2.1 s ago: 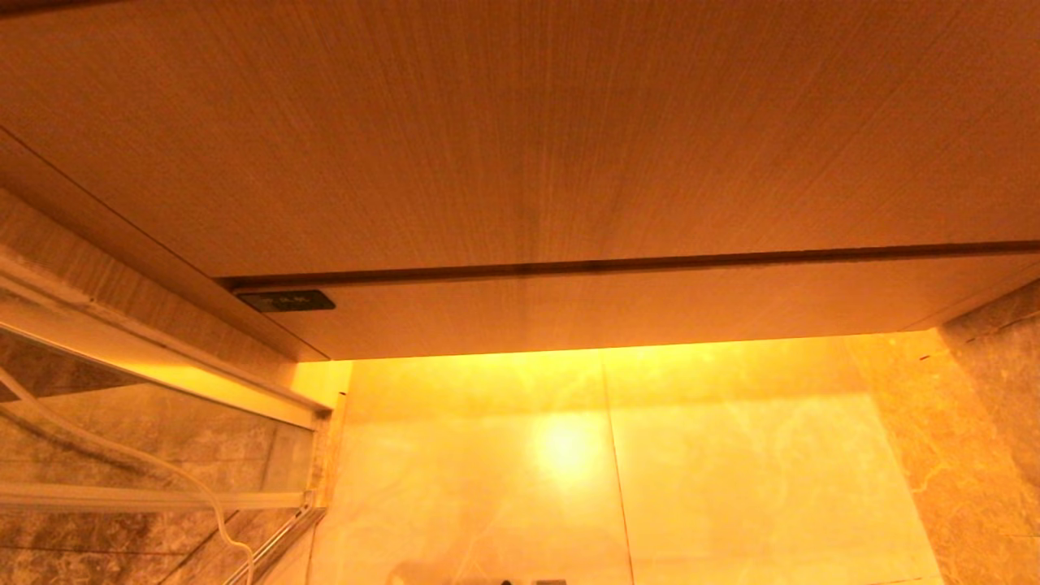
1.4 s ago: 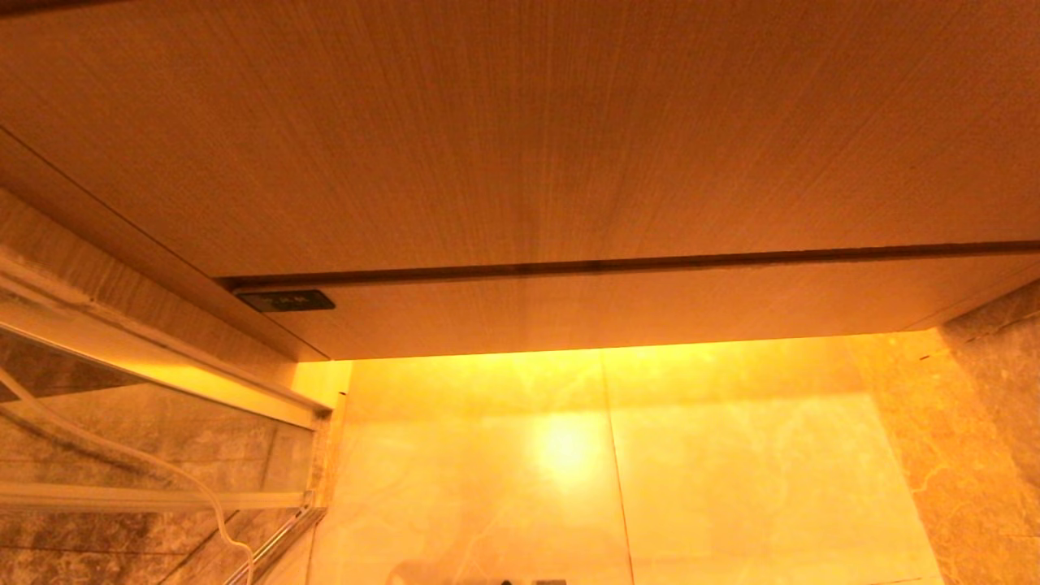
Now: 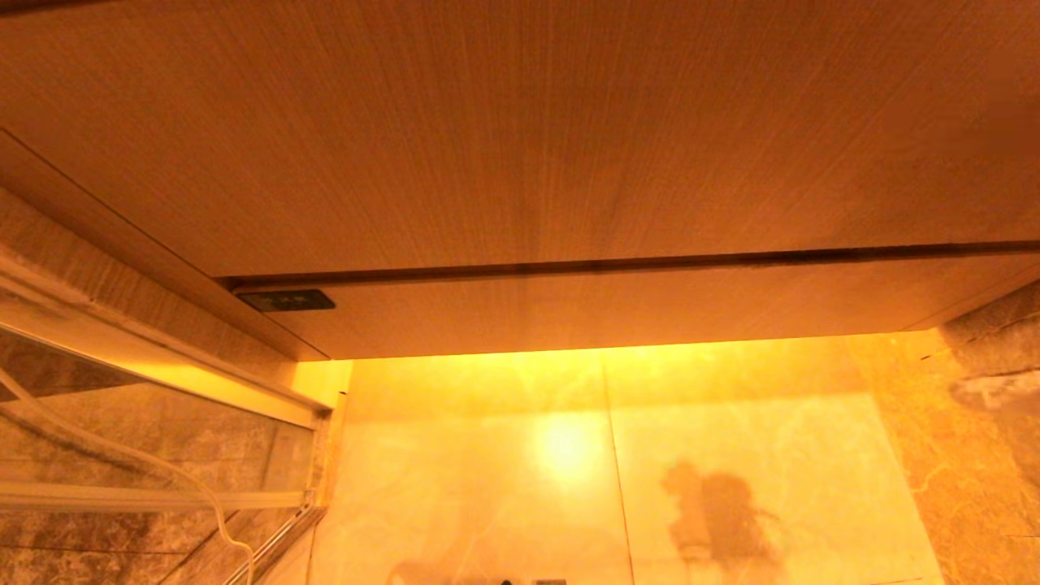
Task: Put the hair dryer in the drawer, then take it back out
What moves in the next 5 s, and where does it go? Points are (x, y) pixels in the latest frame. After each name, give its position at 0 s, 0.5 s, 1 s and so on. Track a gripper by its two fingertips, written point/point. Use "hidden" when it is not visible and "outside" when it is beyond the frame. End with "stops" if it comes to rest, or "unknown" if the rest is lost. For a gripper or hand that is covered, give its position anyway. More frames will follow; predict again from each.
wooden drawer: (618, 299) (618, 299) (618, 299) (618, 299) (618, 299) (618, 299) (618, 303) (622, 321) (626, 341) stops
robot's right gripper: (953, 390)/(956, 387) (817, 432)/(828, 375) (768, 396)/(776, 310) (745, 372)/(760, 282) (729, 352)/(748, 266) (719, 339)/(741, 257) (724, 355)/(742, 277) (771, 408)/(781, 328) (781, 411)/(791, 326) (869, 464)/(875, 355) (971, 418)/(999, 345)

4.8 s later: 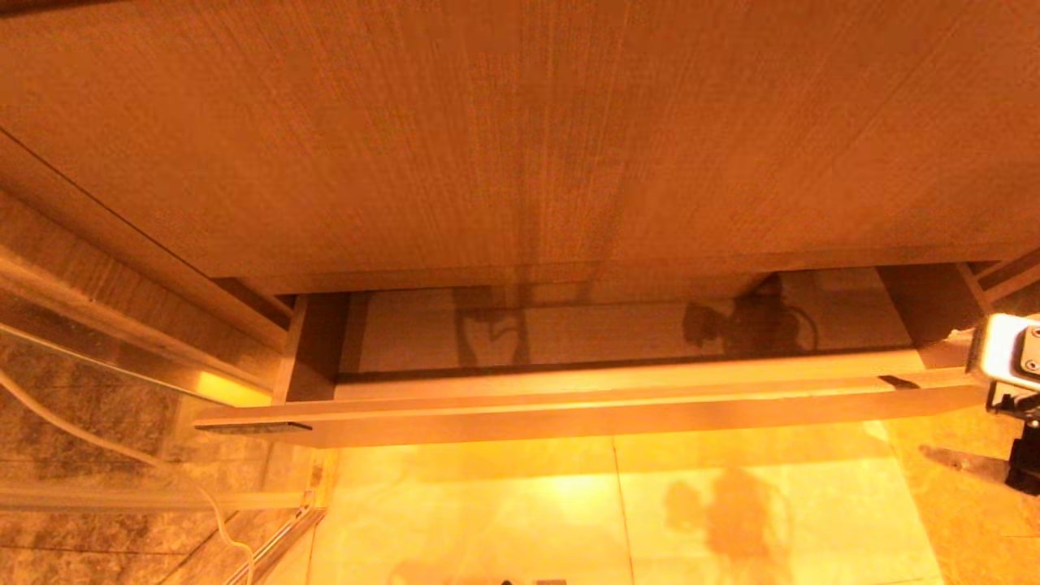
wooden drawer: (626, 341) (629, 352) (631, 368) (635, 387) (637, 403) (638, 413) stops
robot's right gripper: (923, 446)/(947, 338) (1027, 386)/(1036, 376) (999, 361)/(1001, 360) (1023, 438)/(1026, 437) outside outside stops

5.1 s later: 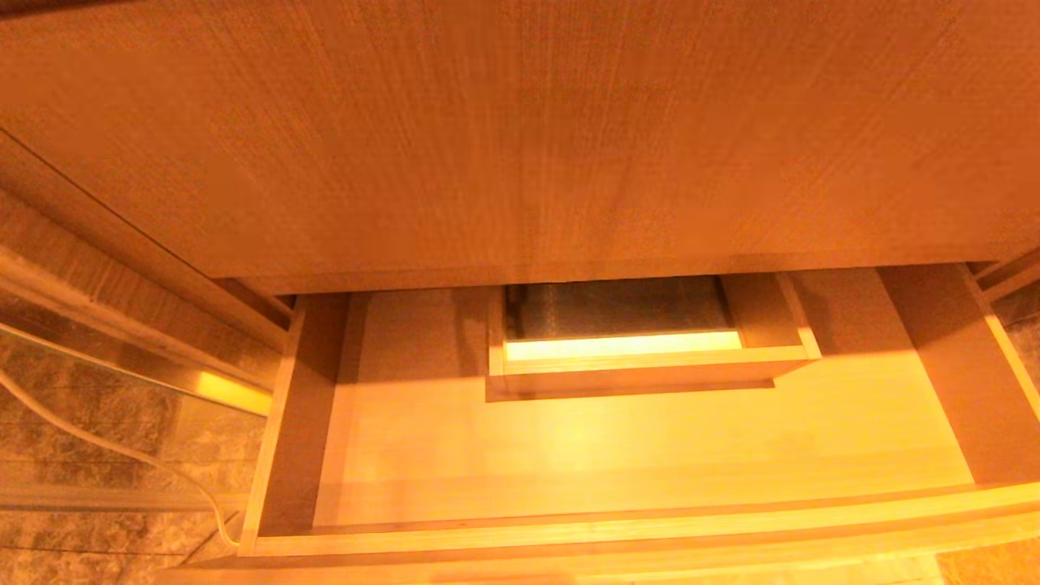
wooden drawer: (639, 418) (639, 418) (639, 418) (645, 420) (677, 433) (708, 446) (728, 456) (709, 449) (606, 421) stops

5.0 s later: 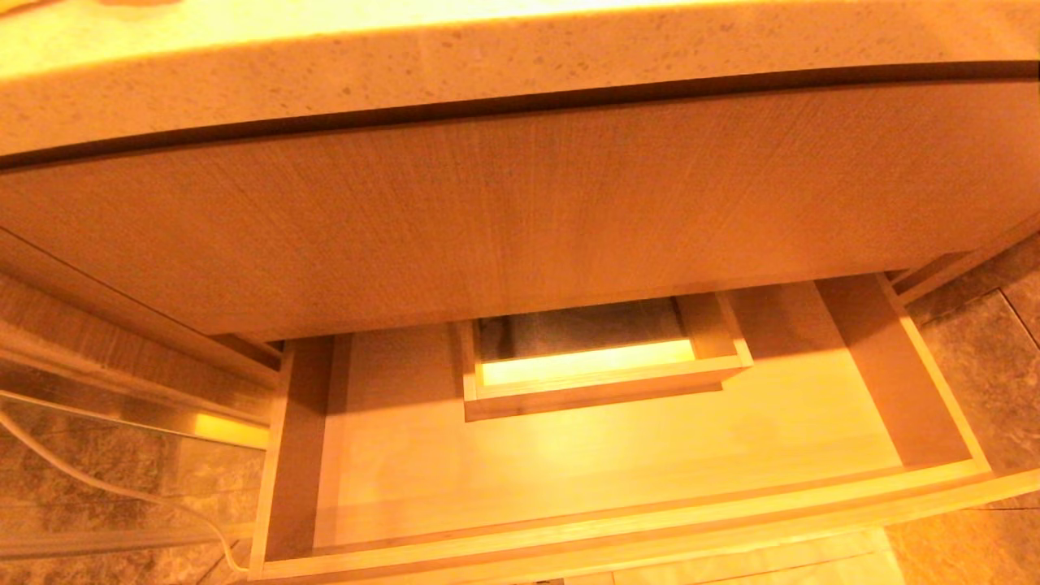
wooden drawer: (601, 424) (624, 432) (694, 455) (721, 465) (714, 464) (654, 441) (640, 437) stops

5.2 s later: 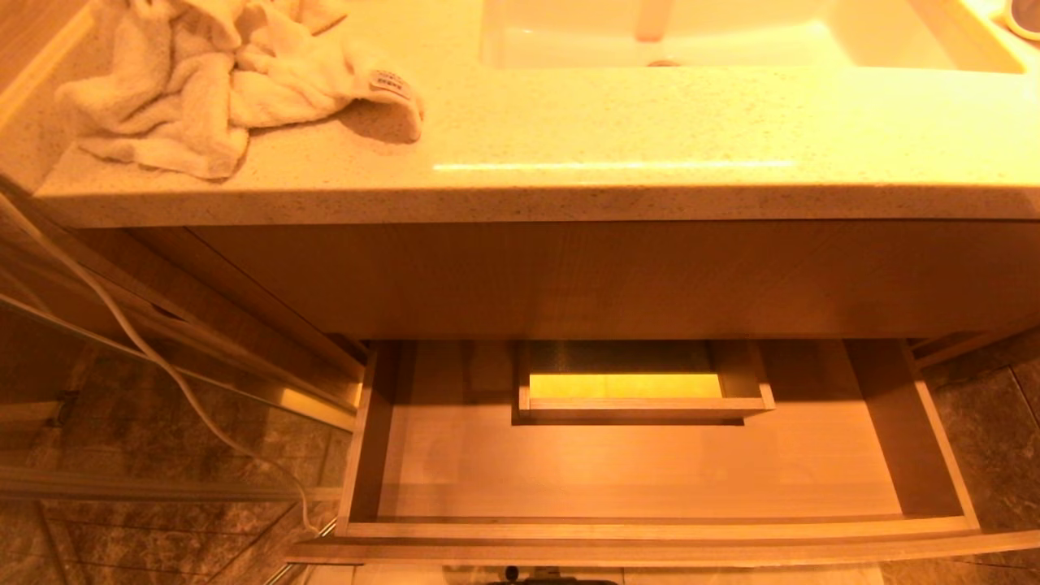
wooden drawer: (640, 437) (640, 437) (640, 437) (640, 437) (640, 437) (640, 437) (640, 437) (640, 437) (640, 437) (641, 437) (661, 448)

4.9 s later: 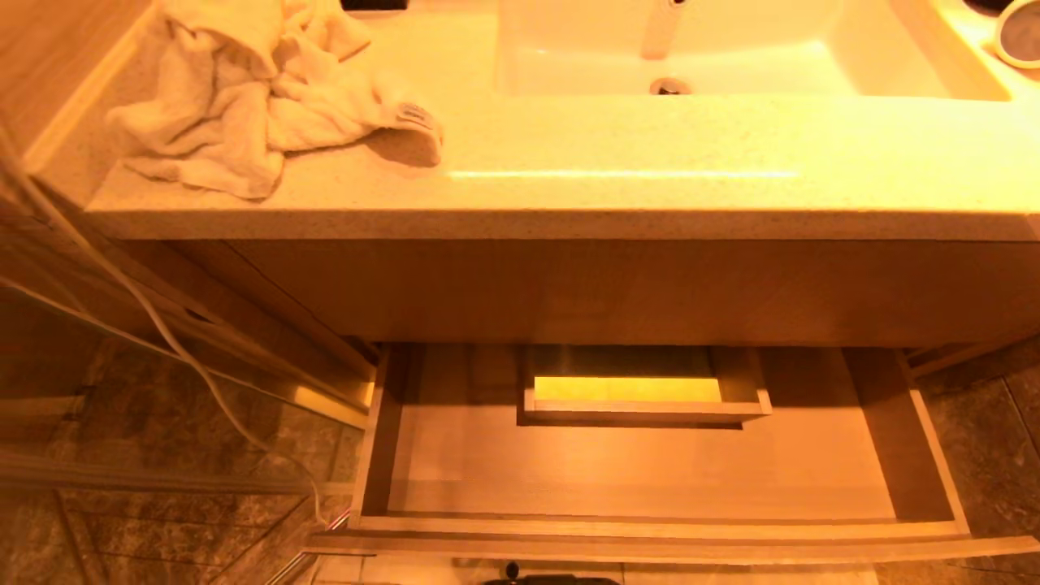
wooden drawer: (642, 437) (710, 476) (745, 500) (731, 493) (671, 461) (588, 445) (552, 444) (535, 445) (542, 445) (584, 441) (614, 445)

